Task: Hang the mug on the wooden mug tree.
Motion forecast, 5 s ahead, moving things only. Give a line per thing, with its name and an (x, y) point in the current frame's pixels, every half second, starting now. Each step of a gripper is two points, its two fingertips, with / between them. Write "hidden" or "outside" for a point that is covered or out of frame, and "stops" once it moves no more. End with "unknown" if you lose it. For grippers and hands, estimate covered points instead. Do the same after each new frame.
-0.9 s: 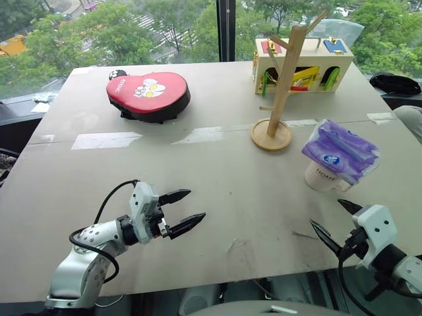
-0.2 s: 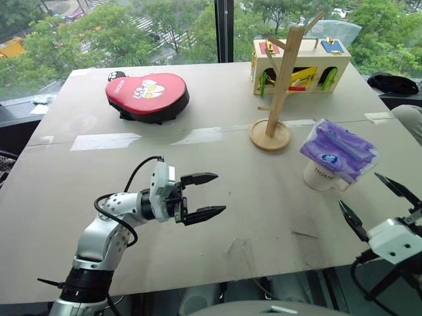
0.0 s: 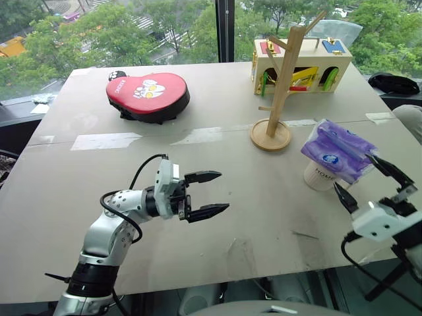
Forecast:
purple tissue pack: (341, 151) (344, 148) (359, 122) (389, 129) (379, 152) stops
pale pink HOME mug: (331, 168) (331, 168) (331, 168) (331, 168) (331, 168) (332, 168) (336, 171) (341, 173) (330, 172) (325, 169) (316, 132)
left gripper: (222, 174)/(229, 205) (222, 176)/(232, 207) (223, 174)/(233, 204) (224, 170)/(235, 201) (224, 171)/(233, 203) (223, 169)/(230, 201) (223, 167)/(231, 199) stops
right gripper: (334, 182)/(366, 154) (343, 170)/(358, 156) (361, 144)/(370, 138) (391, 144)/(399, 137) (373, 178)/(396, 166) (344, 190)/(382, 182) (350, 186)/(376, 178) (356, 181)/(369, 174) (343, 181)/(364, 168) (342, 174)/(354, 165) (337, 124)/(342, 117)

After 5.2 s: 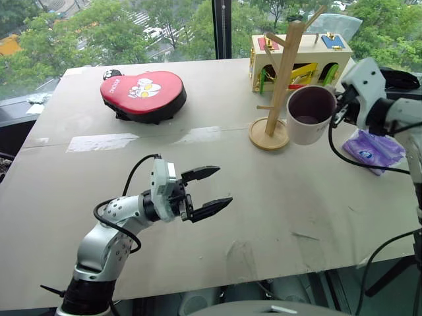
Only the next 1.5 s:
pale pink HOME mug: (312, 114) (295, 105) (291, 107) (295, 109)
left gripper: (220, 168)/(233, 198) (200, 156)/(216, 187) (186, 147)/(206, 173) (189, 149)/(210, 173)
right gripper: (333, 101)/(337, 93) (311, 86)/(315, 78) (309, 97)/(319, 82) (318, 110)/(338, 84)

